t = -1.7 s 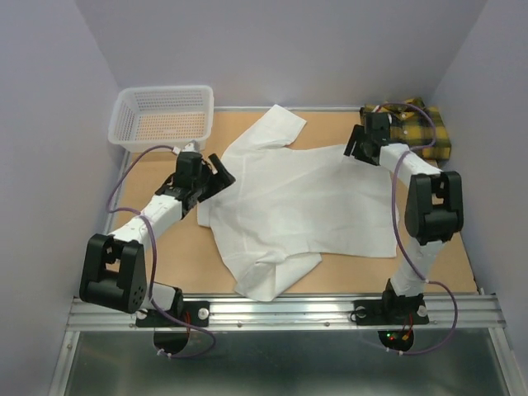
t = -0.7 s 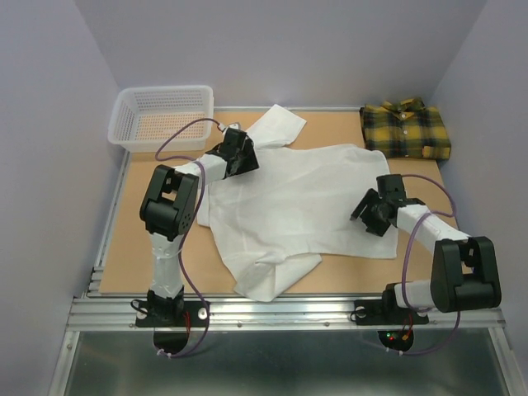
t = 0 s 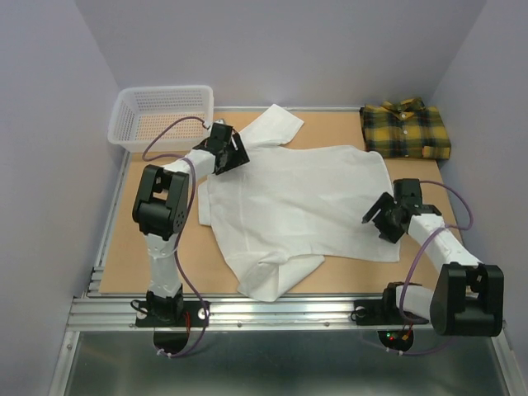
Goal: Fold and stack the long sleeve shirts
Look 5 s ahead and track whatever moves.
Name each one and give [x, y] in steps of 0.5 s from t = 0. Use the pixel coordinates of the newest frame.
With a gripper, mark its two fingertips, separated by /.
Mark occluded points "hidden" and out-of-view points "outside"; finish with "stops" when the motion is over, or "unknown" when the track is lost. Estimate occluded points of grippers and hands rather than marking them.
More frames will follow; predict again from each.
white long sleeve shirt: [295, 205] [295, 205] [280, 208] [271, 210] [271, 209] [278, 205] stops
robot's left gripper: [228, 169]/[246, 161] [215, 193]/[236, 188] [192, 214]/[212, 207] [181, 209]/[203, 201] [186, 211]/[207, 202] [189, 207]/[210, 198] [199, 225]/[215, 216] [200, 244]/[215, 234] [204, 242]/[208, 239] [192, 240]/[207, 230] [203, 256]/[218, 247]
robot's right gripper: [364, 221]/[380, 234] [357, 180]/[374, 189] [354, 152]/[371, 159] [329, 156]/[344, 159] [330, 159]/[345, 162] [342, 149]/[359, 153] [343, 167]/[357, 173] [347, 214]/[360, 221] [351, 220]/[365, 227] [354, 219]/[370, 227] [359, 220]/[379, 230]

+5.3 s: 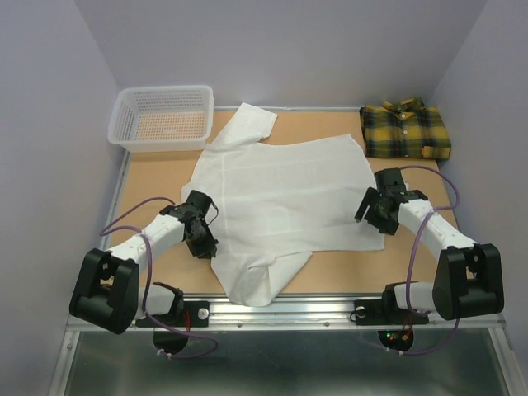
white long sleeve shirt: [280, 202] [280, 202] [280, 202] [279, 200] [278, 194] stops
robot's left gripper: [212, 256]/[214, 255] [213, 250]/[213, 250] [212, 248]/[212, 248] [209, 242]/[209, 242] [206, 240]/[206, 240] [208, 238]/[208, 238] [204, 233]/[210, 229] [193, 221]/[210, 210] [201, 208]/[217, 202] [191, 211]/[215, 202] [186, 209]/[210, 201]
robot's right gripper: [360, 221]/[380, 231] [378, 227]/[393, 239] [377, 240]/[386, 249] [382, 241]/[382, 241] [383, 209]/[383, 209] [375, 202]/[375, 202] [370, 194]/[374, 197] [331, 170]/[350, 170] [275, 244]/[288, 231] [283, 246]/[297, 236] [288, 242]/[296, 237]

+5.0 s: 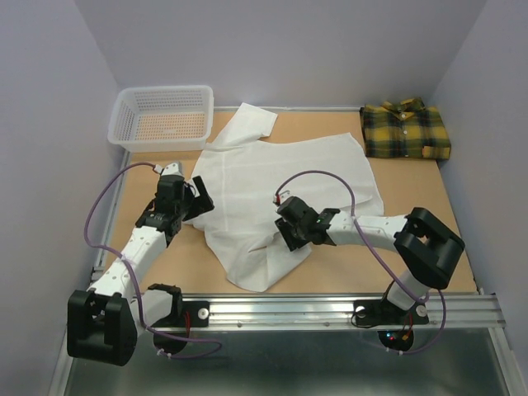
white long sleeve shirt: [279, 191] [279, 193] [277, 190] [276, 183] [276, 181] [279, 178] stops
robot's left gripper: [186, 209]/[210, 201] [186, 208]/[210, 199] [196, 208]/[218, 202] [213, 220]/[234, 214] [205, 229]/[224, 220] [200, 228]/[219, 218] [181, 211]/[200, 197] [196, 218]/[213, 206] [208, 213]/[224, 202] [206, 208]/[223, 197] [196, 217]/[217, 205]
robot's right gripper: [288, 242]/[296, 237] [294, 248]/[294, 248] [277, 224]/[277, 224] [274, 170]/[274, 170] [275, 145]/[275, 145] [281, 114]/[281, 114] [269, 114]/[269, 114] [267, 100]/[267, 100] [257, 111]/[258, 111] [262, 114]/[262, 114] [259, 121]/[259, 121]

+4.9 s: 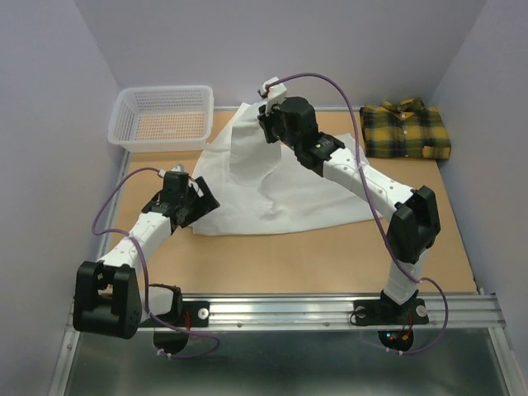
white long sleeve shirt: [279, 177] [279, 178] [278, 180] [277, 182] [276, 185] stops
robot's left gripper: [197, 216]/[218, 204] [197, 220]/[218, 209] [206, 237]/[220, 228] [207, 248]/[209, 246] [196, 248]/[200, 246] [192, 251]/[199, 247] [190, 250]/[200, 245] [187, 241]/[208, 229] [211, 232]/[223, 224] [214, 241]/[225, 234] [217, 240]/[228, 233]
robot's right gripper: [260, 120]/[260, 120] [257, 124]/[257, 124] [256, 125]/[257, 125] [259, 129]/[259, 129] [267, 137]/[267, 136] [279, 143]/[280, 142] [316, 205]/[325, 200] [304, 203]/[327, 200] [282, 179]/[302, 181] [280, 184]/[295, 186] [282, 186]/[291, 187]

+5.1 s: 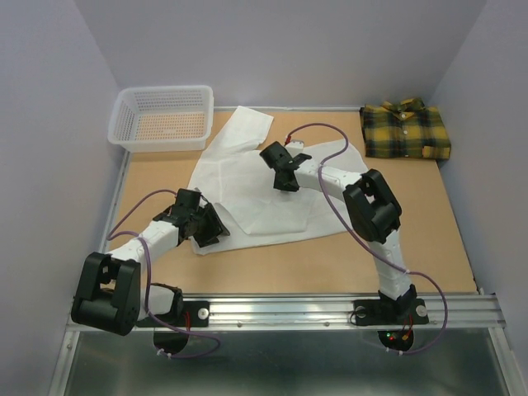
robot's right gripper: [284, 185]/[290, 186] [282, 166]/[282, 166] [252, 114]/[252, 114] [236, 98]/[236, 98] [234, 89]/[234, 89] [237, 94]/[237, 94] [269, 126]/[269, 126] [309, 160]/[309, 160] [343, 184]/[343, 184] [352, 186]/[352, 186] [360, 199]/[373, 203]

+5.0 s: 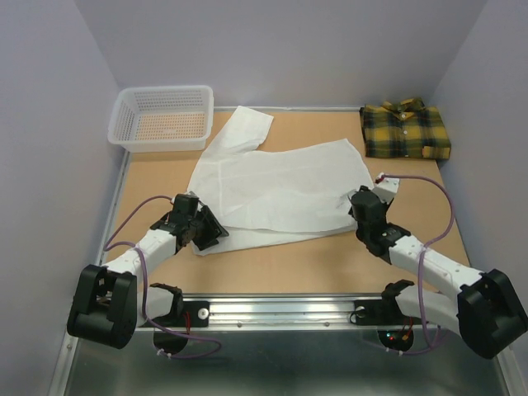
robot's left gripper: [217, 241]/[227, 233] [217, 241]/[228, 233] [217, 241]/[228, 233] [217, 241]/[228, 233] [218, 241]/[228, 233] [218, 241]/[228, 233] [217, 241]/[228, 233] [206, 238]/[225, 225] [217, 220]/[230, 211] [236, 221]/[243, 216] [226, 229]/[237, 220]
robot's right gripper: [360, 200]/[374, 205] [363, 187]/[378, 193] [356, 195]/[368, 204] [355, 201]/[363, 207] [359, 200]/[359, 200] [359, 185]/[359, 185] [356, 180]/[356, 180] [351, 167]/[368, 176] [332, 169]/[347, 176] [333, 208]/[340, 213] [350, 207]/[358, 215]

